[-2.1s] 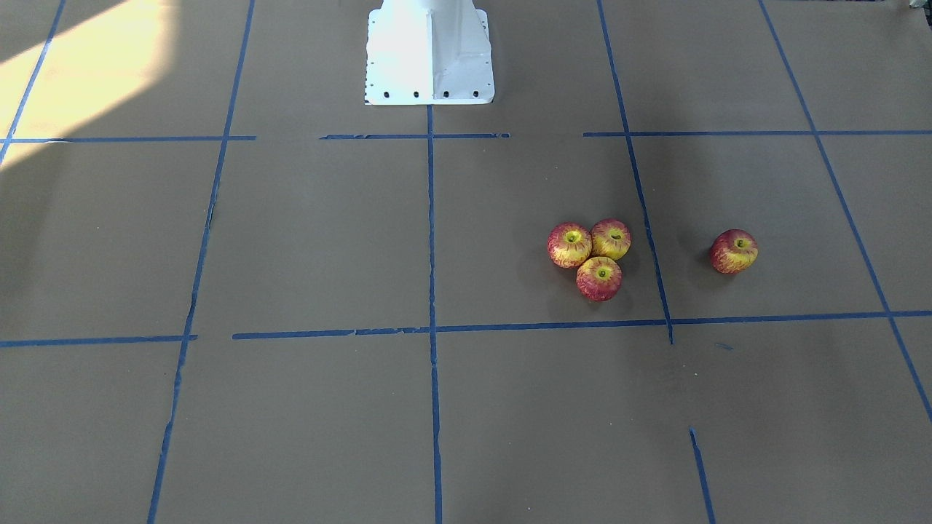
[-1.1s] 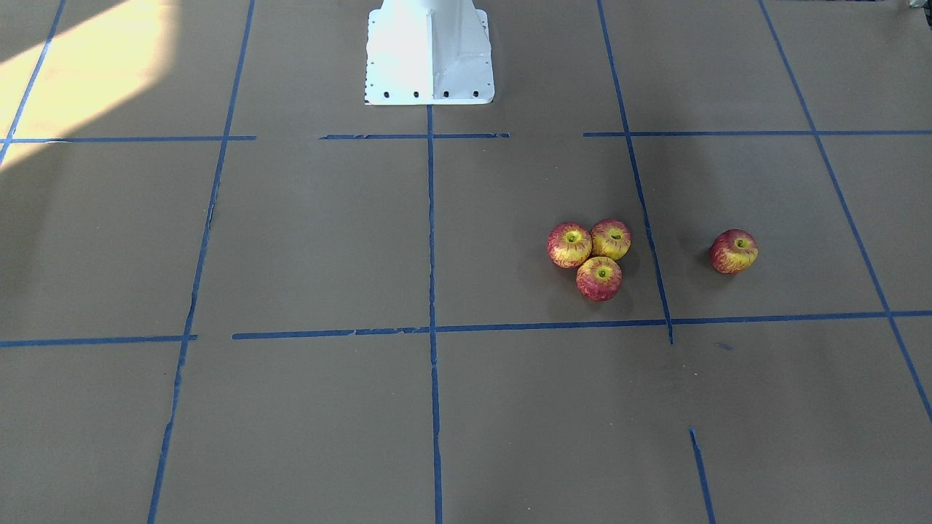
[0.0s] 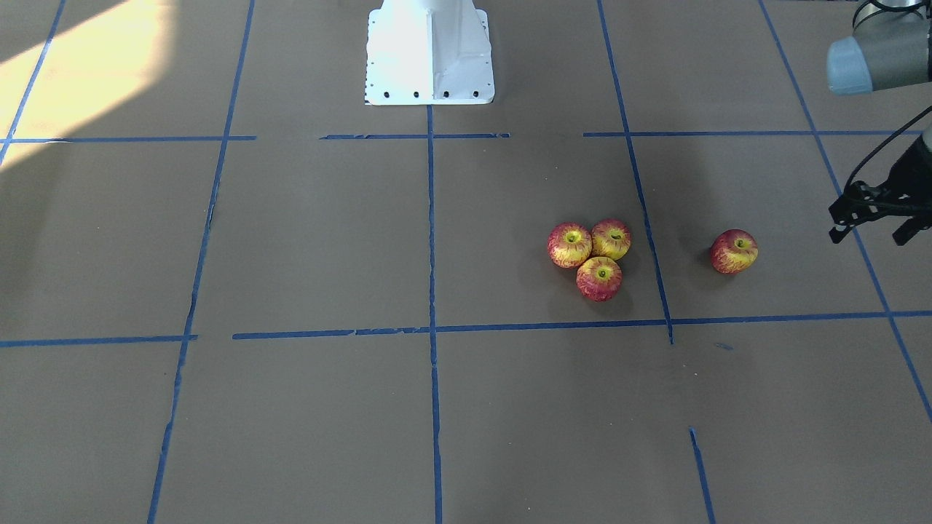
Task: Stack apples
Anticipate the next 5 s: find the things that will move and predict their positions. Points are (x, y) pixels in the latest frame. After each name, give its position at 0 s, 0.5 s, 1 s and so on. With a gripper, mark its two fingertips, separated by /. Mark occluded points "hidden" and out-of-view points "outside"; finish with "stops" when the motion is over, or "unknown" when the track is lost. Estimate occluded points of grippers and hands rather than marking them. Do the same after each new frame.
red-yellow apple: (734, 252) (734, 252) (734, 252) (734, 252) (734, 252) (735, 252) (749, 245) (776, 229) (750, 224) (681, 227) (645, 229)
robot's left gripper: (894, 242)/(834, 239) (796, 248)/(745, 244) (769, 252)/(722, 249) (760, 252)/(713, 249) (756, 255)/(710, 252) (752, 257)/(709, 254) (745, 255)/(709, 253) (769, 238)/(730, 235) (812, 220)/(767, 220) (711, 228)/(670, 230) (634, 229)/(595, 232)

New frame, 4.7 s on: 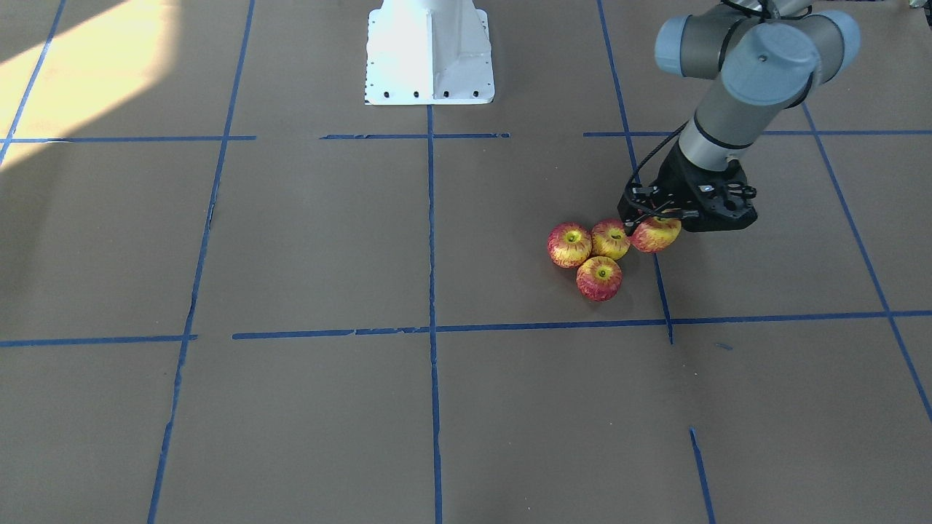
red-yellow apple: (655, 229) (638, 230) (622, 231) (605, 233) stops
robot's left gripper: (670, 230)/(630, 232) (625, 228)/(587, 232) (619, 232)/(581, 236) (619, 232)/(581, 236) (619, 232)/(581, 236) (622, 231)/(580, 235) (630, 229)/(581, 234) (661, 233)/(608, 236) (801, 254)/(737, 251) outside/(910, 205) outside

